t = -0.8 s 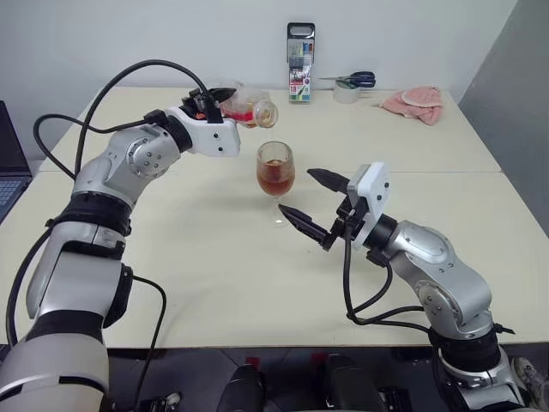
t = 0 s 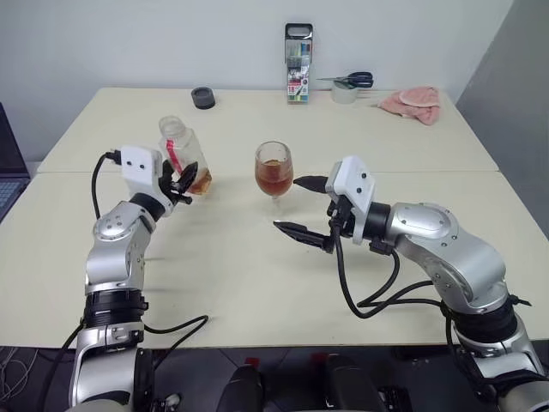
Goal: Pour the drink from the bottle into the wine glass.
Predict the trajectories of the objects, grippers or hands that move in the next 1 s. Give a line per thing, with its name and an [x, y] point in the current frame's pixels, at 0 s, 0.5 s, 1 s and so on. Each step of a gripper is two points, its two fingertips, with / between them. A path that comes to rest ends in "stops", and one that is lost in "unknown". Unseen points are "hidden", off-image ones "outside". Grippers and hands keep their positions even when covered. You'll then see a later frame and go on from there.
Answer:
clear plastic bottle with red label: [185, 157] [178, 174] [175, 180]
left gripper: [197, 162]/[167, 160] [194, 179]/[162, 175] [196, 186]/[154, 180]

